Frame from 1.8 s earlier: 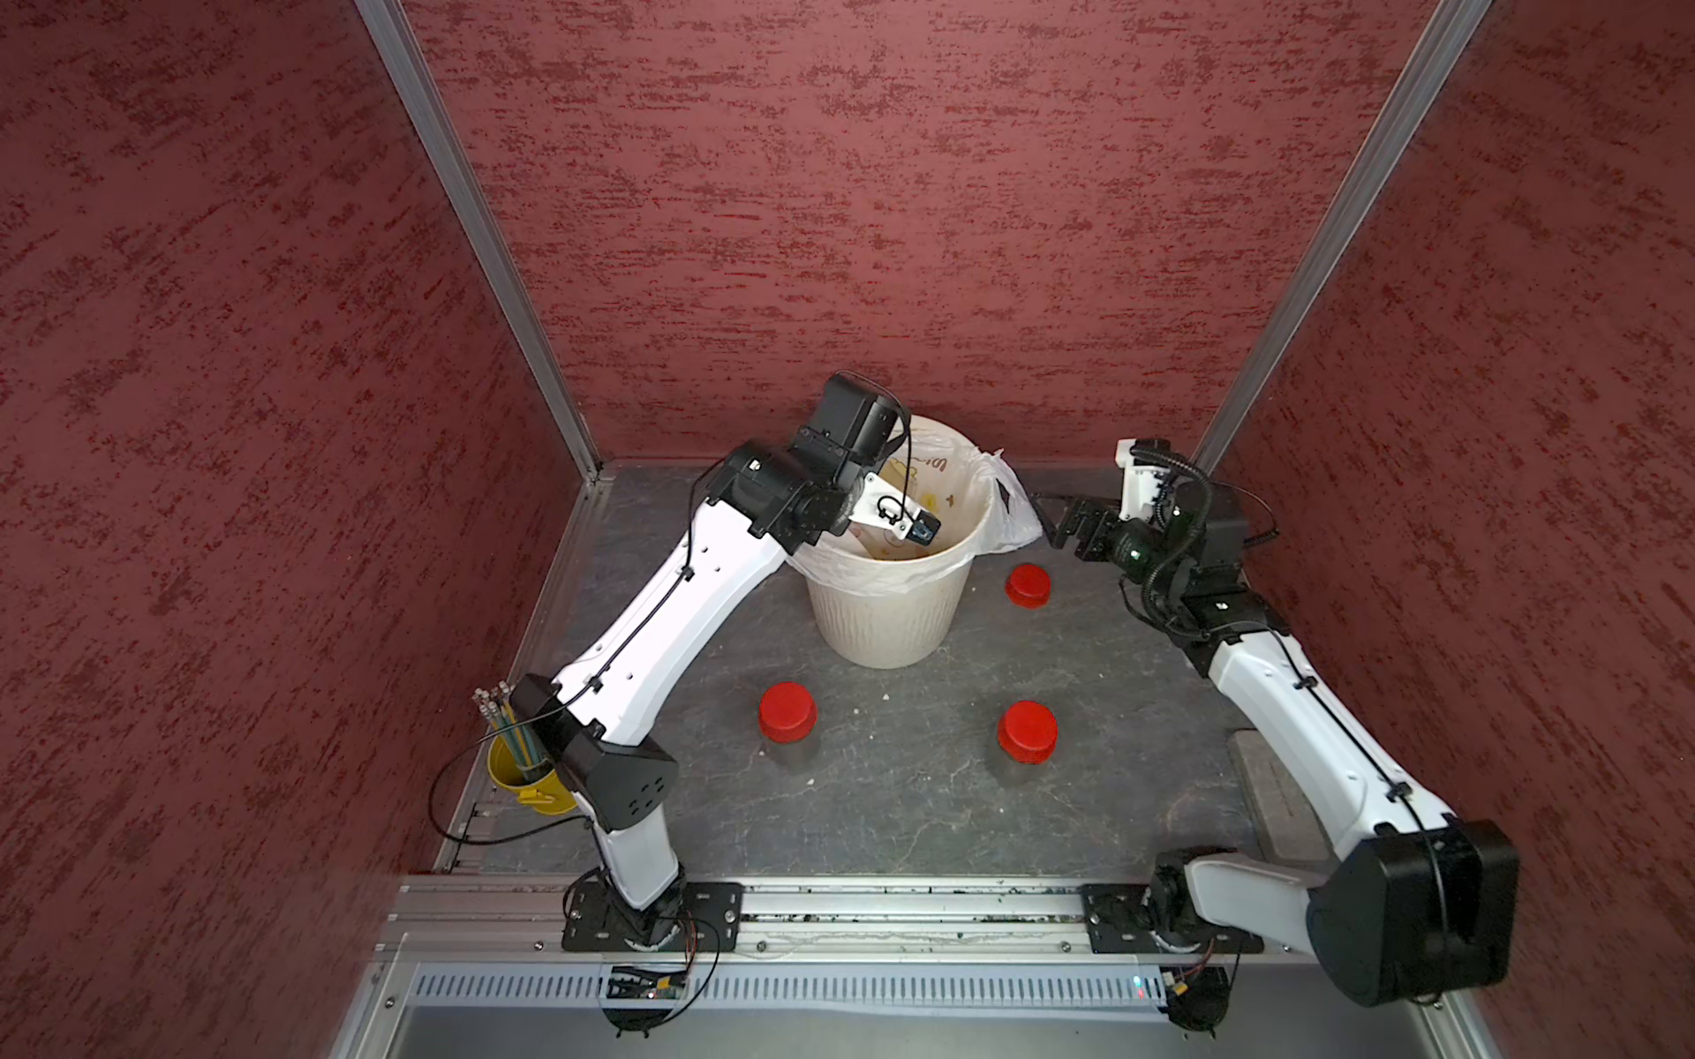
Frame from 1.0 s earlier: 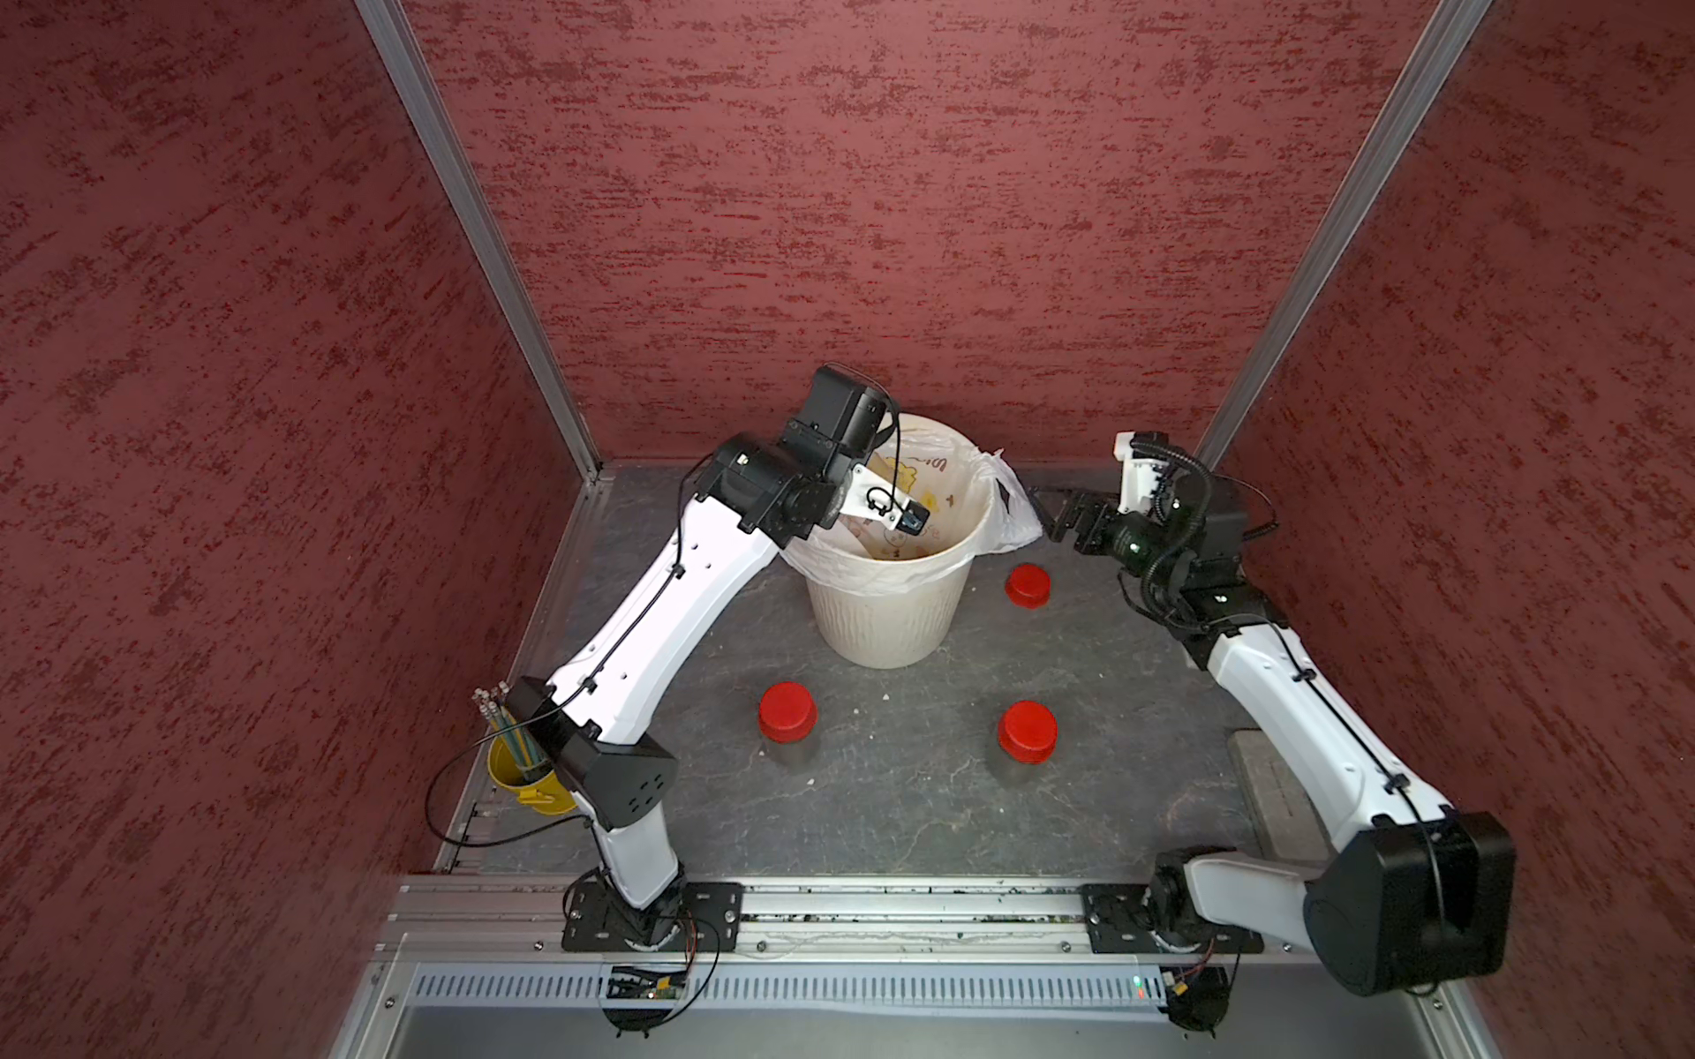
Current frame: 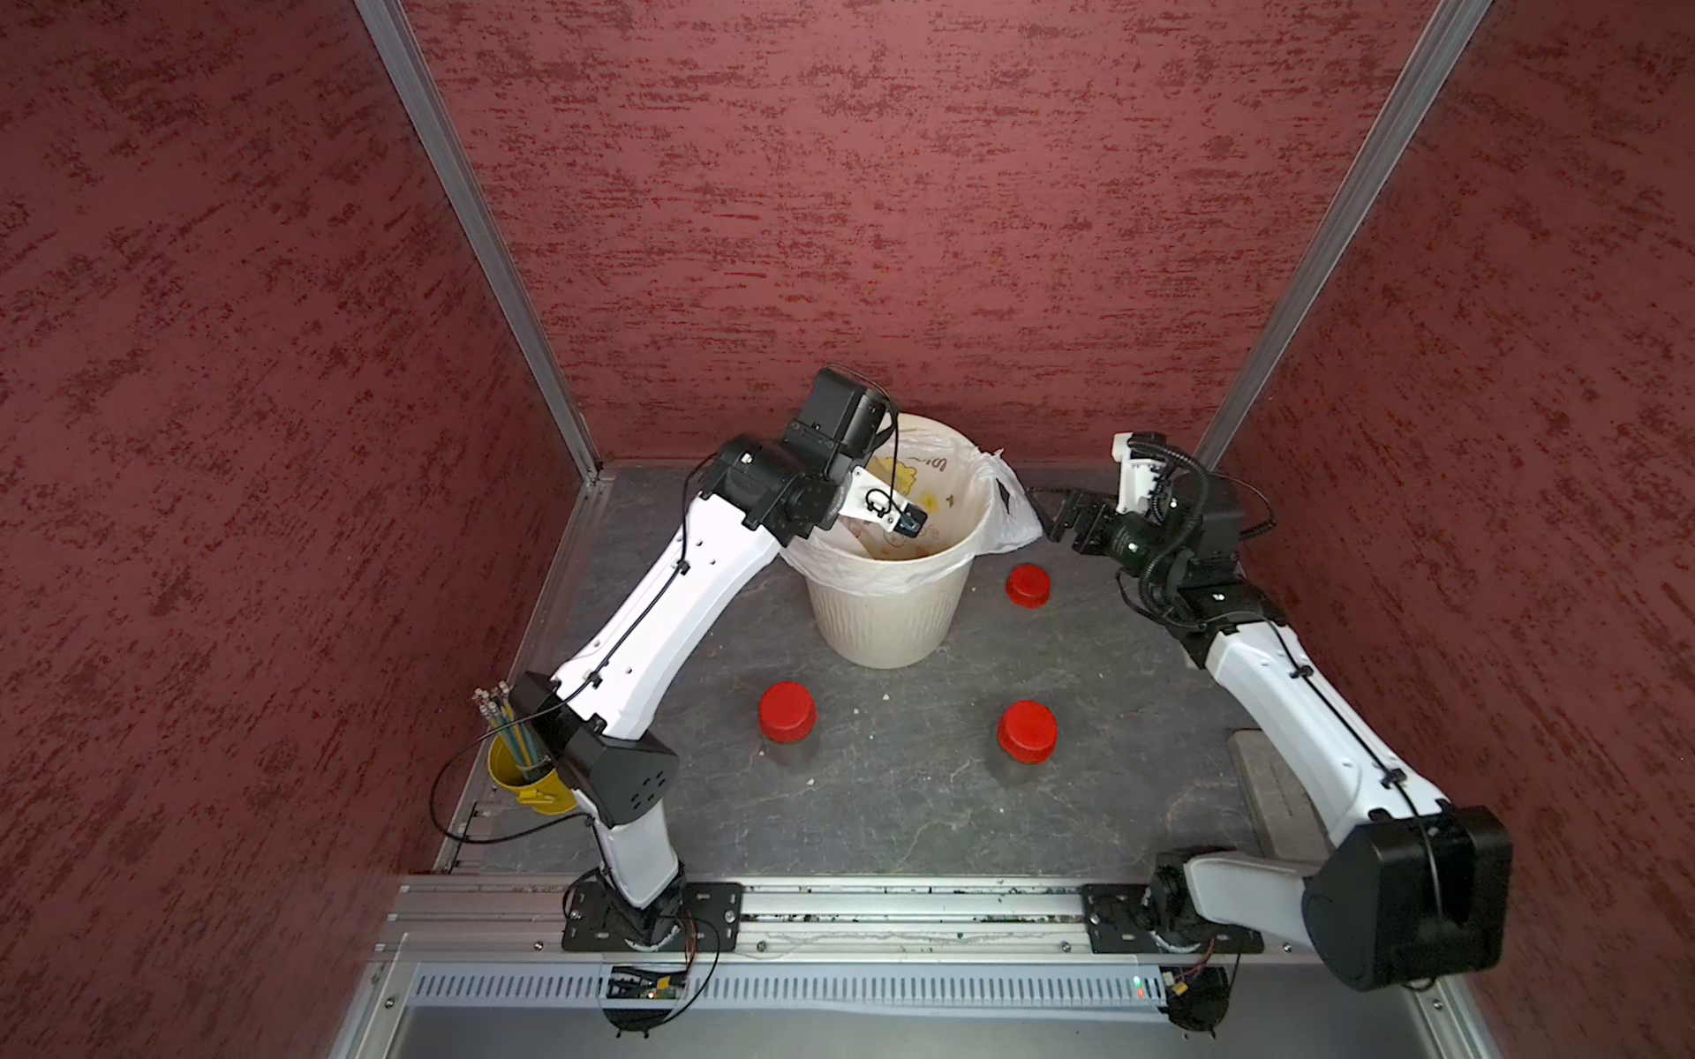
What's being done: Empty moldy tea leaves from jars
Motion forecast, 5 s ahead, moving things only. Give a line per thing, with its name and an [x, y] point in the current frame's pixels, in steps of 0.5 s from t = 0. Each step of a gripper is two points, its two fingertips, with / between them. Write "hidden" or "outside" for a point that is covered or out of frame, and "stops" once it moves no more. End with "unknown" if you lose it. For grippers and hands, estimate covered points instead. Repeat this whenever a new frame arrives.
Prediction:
clear lidless jar: [858, 487] [861, 492] [864, 493] [865, 488] [869, 487] [869, 487] [865, 493] [859, 476] [852, 439] [868, 450] [878, 471]
robot's left gripper: [847, 439]/[820, 488] [853, 435]/[825, 483] [861, 429]/[833, 477] [868, 430]/[839, 479] [872, 435]/[842, 482] [870, 425]/[840, 473] [866, 427]/[837, 476] [864, 421]/[838, 472] [833, 420]/[835, 476] [841, 403]/[838, 458] [862, 427]/[834, 473]

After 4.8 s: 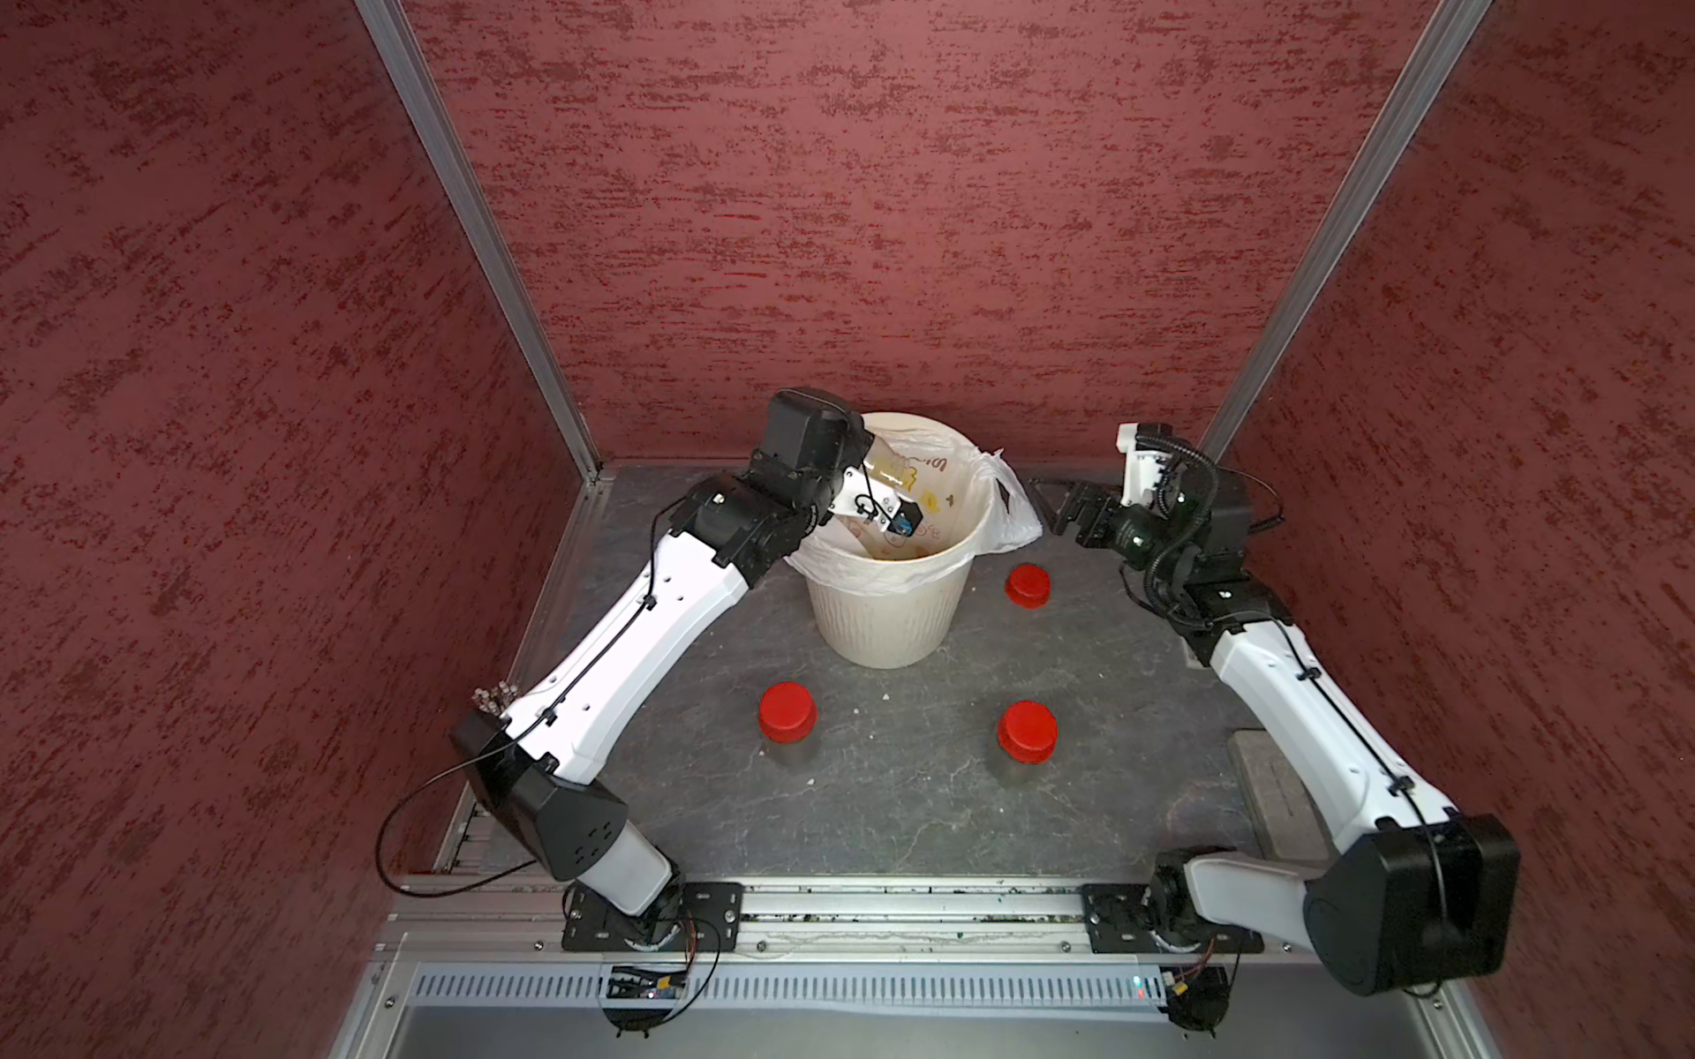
robot's left gripper: [851, 421]/[826, 468] [864, 433]/[834, 479] [862, 442]/[830, 487] [873, 436]/[841, 481] [862, 431]/[832, 477] [834, 430]/[829, 483] [845, 430]/[851, 484] stops
robot's right gripper: [1031, 480]/[1074, 487] [1030, 480]/[1072, 487] [1029, 479]/[1070, 486] [1028, 479]/[1069, 486] [1026, 479]/[1067, 486] [1003, 463]/[1042, 459] [922, 467]/[955, 454] [916, 473]/[944, 462] [903, 470]/[929, 460] [895, 463]/[912, 455] [890, 464]/[899, 459]

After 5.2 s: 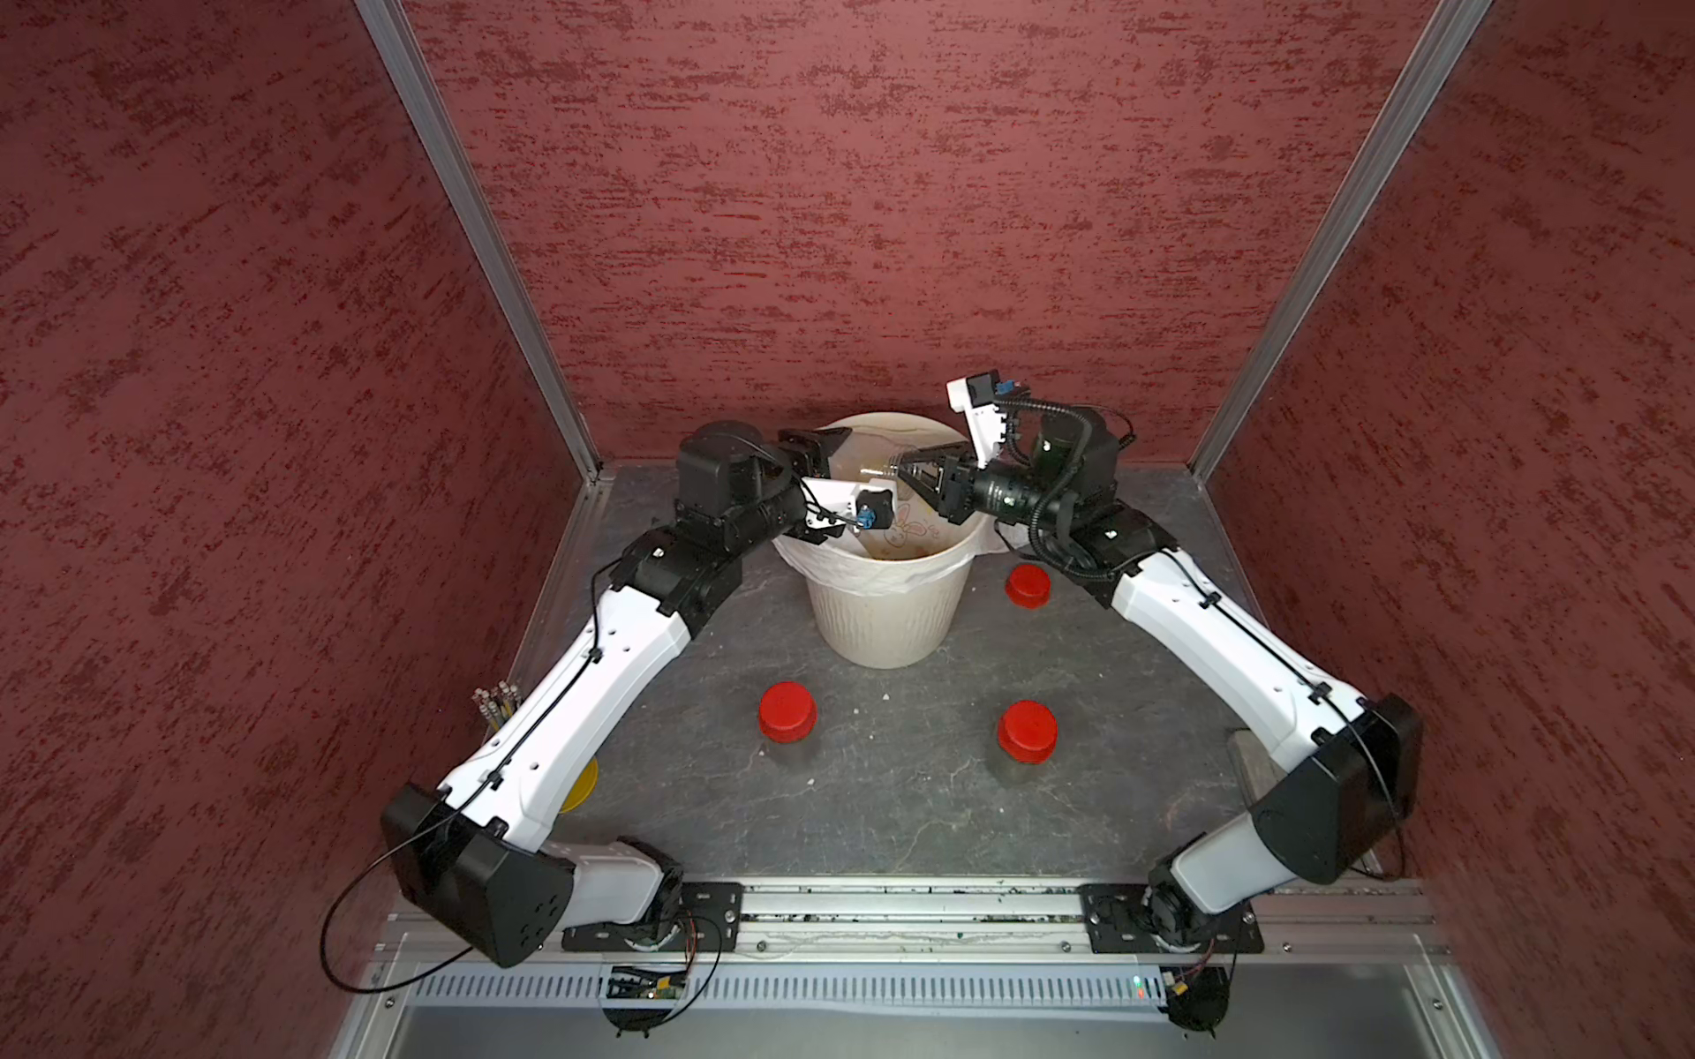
clear lidless jar: [869, 455] [869, 455] [865, 455] [872, 450] [891, 457] [894, 543] [898, 630] [898, 693] [900, 706] stops
robot's left gripper: [849, 431]/[856, 486] [847, 431]/[854, 485] [847, 431]/[854, 485] [836, 419]/[850, 495] [751, 409]/[799, 480] [669, 402]/[754, 444] [660, 436]/[744, 455] [669, 434]/[752, 457] stops
robot's right gripper: [889, 463]/[896, 459] [889, 460]/[893, 458] [889, 458]/[892, 457] [886, 464]/[889, 463] [950, 441]/[952, 440] [949, 503]/[952, 501] [936, 614]/[939, 611] [938, 678]/[942, 675] [934, 691]/[937, 688] [925, 695]/[927, 693] [919, 702]/[922, 700]

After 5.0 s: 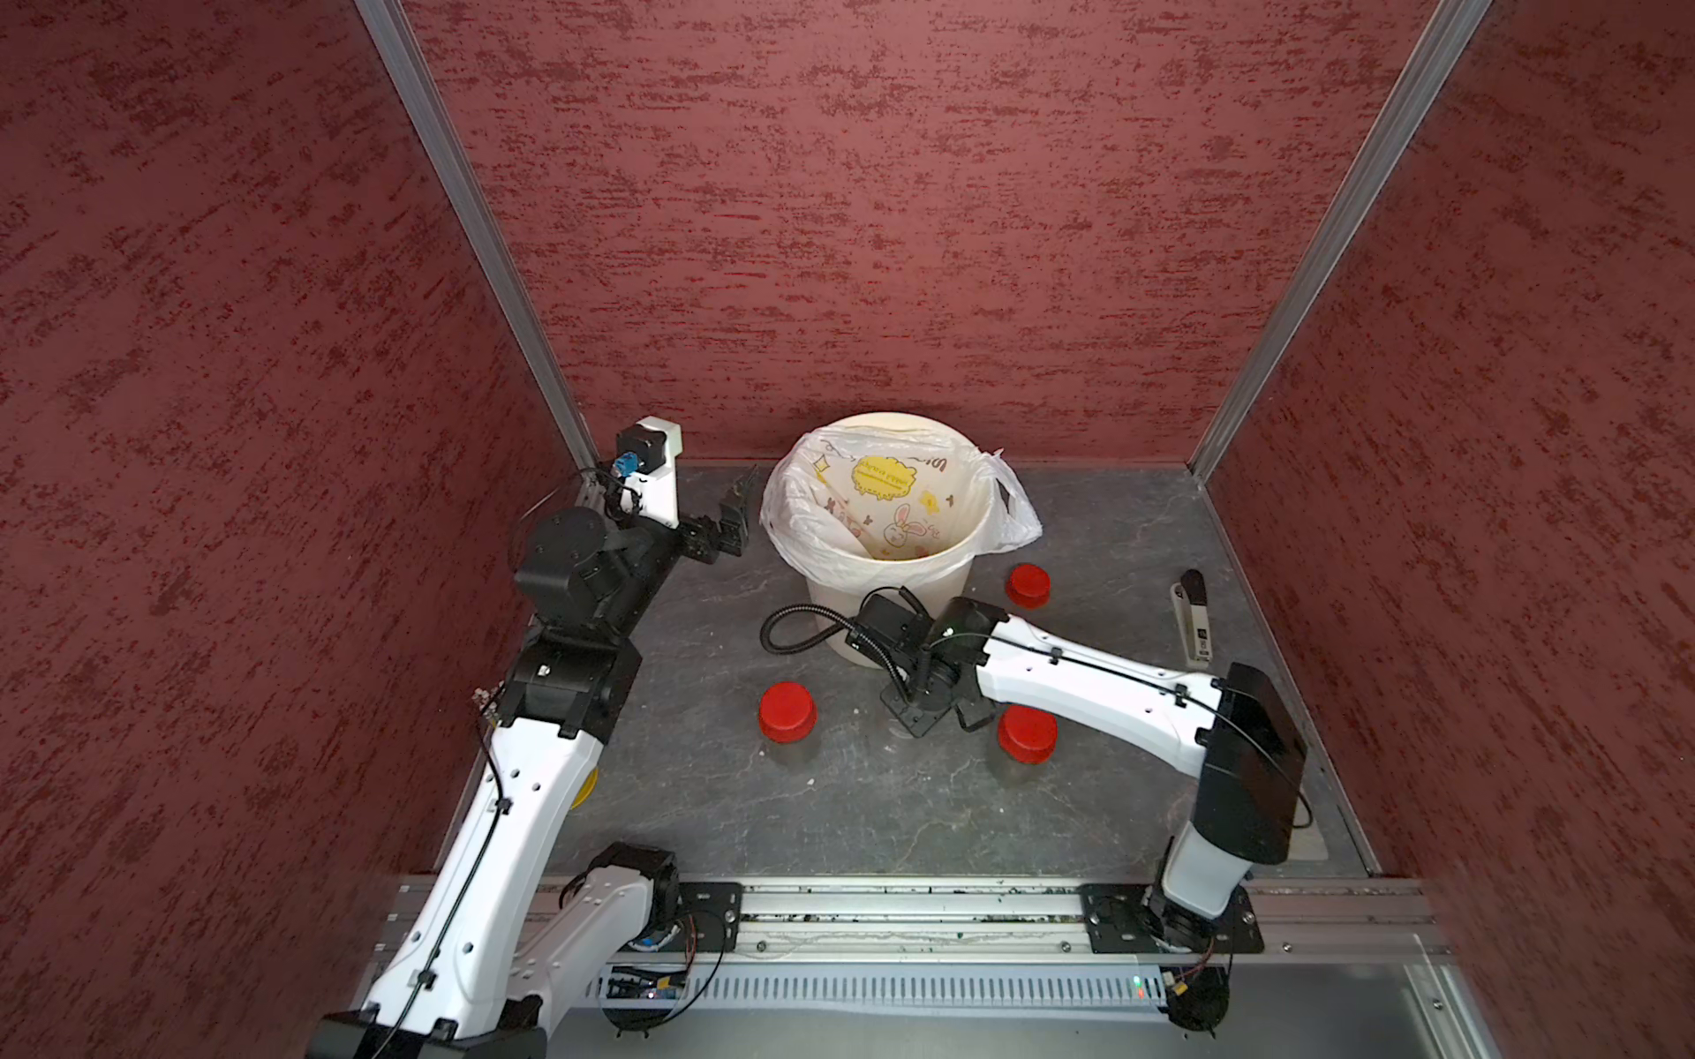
robot's left gripper: [670, 442]/[753, 468] [671, 442]/[754, 469] [671, 442]/[754, 469] [675, 442]/[757, 471] [691, 439]/[770, 476] [698, 438]/[775, 475] stops
robot's right gripper: [919, 703]/[922, 700] [914, 706]/[919, 701] [905, 712]/[922, 695] [881, 697]/[933, 656] [950, 687]/[1018, 660] [989, 726]/[1057, 711] [987, 726]/[1053, 718] [991, 736]/[1053, 729] [991, 733]/[1046, 726] stops

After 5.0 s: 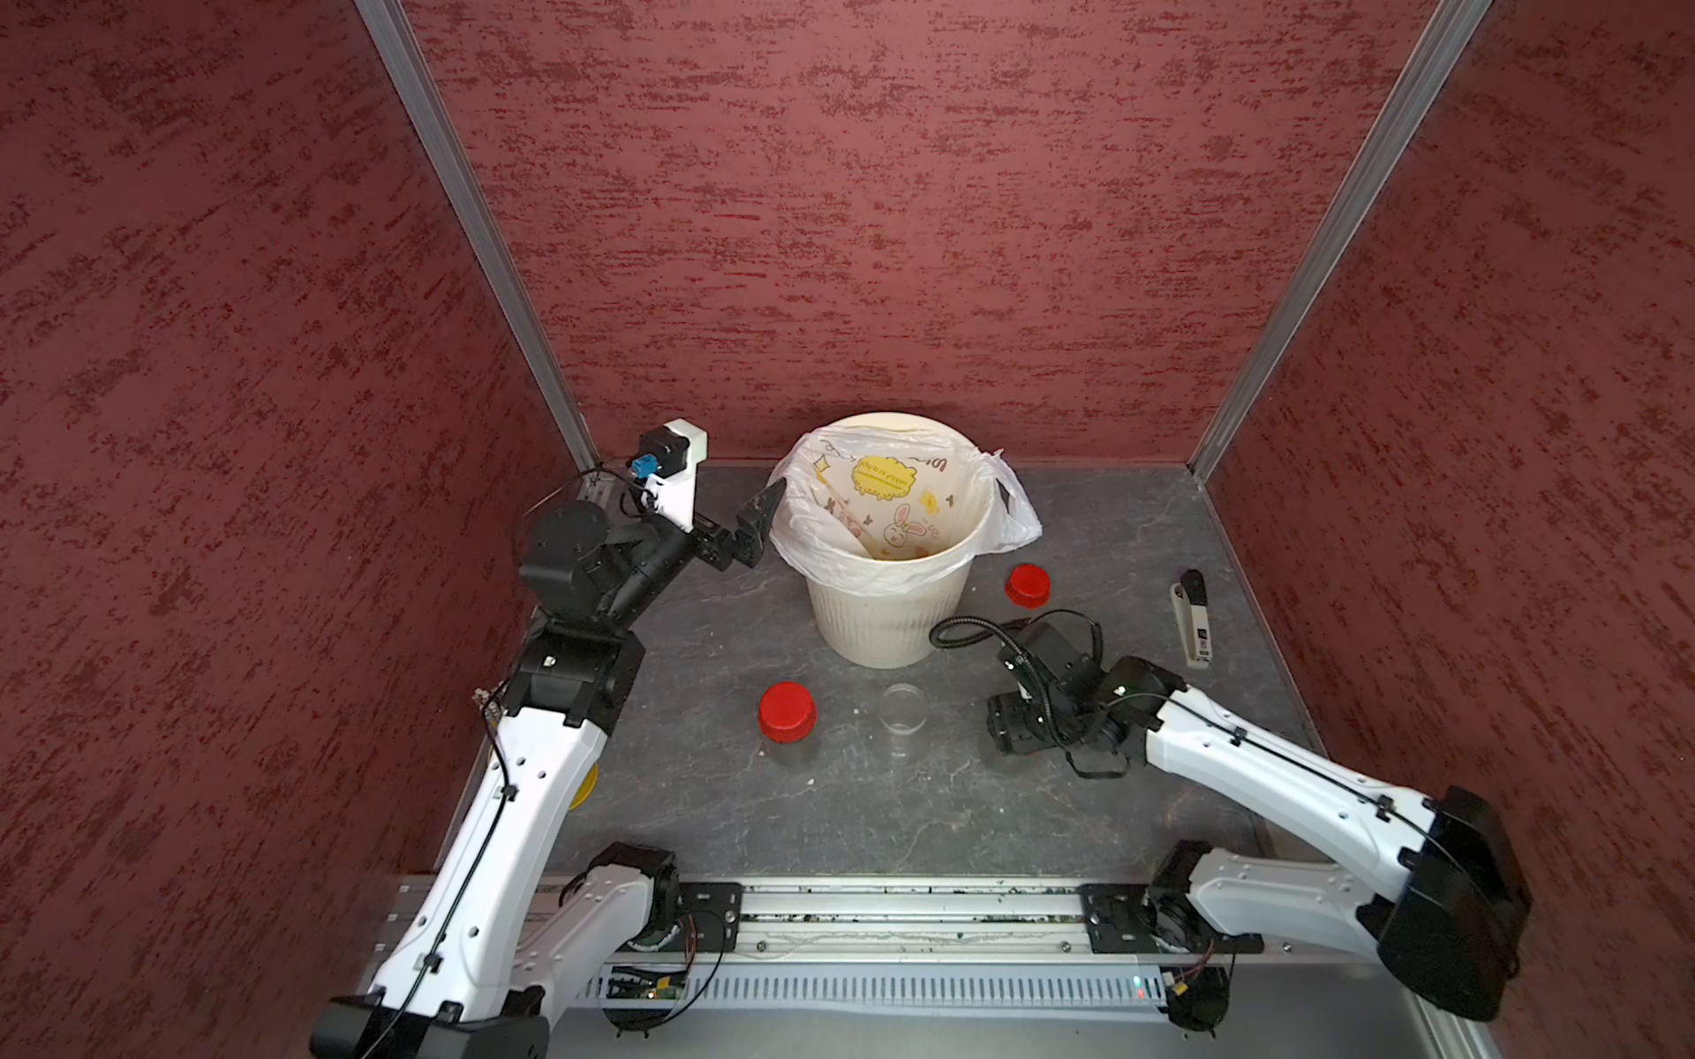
clear jar of tea leaves: [1022, 747] [1001, 672] [969, 609] [930, 601] [894, 595] [873, 591] [868, 589] [866, 588] stops
red jar lid: [1028, 725] [1009, 654] [985, 585] [953, 577] [919, 571] [903, 566] [899, 563] stops
robot's left gripper: [707, 439]/[782, 480] [757, 461]/[813, 517] [830, 518]/[858, 592] [851, 541]/[875, 614] [869, 559]/[890, 633] [871, 560]/[891, 630] stops
robot's right gripper: [990, 726]/[1039, 717] [978, 662]/[1028, 651] [958, 597]/[1007, 580] [925, 593]/[968, 569] [891, 586]/[930, 559] [878, 583]/[914, 555] [870, 582]/[905, 553] [867, 580]/[902, 551] [864, 577]/[899, 549] [858, 573]/[898, 540] [857, 565]/[900, 530]

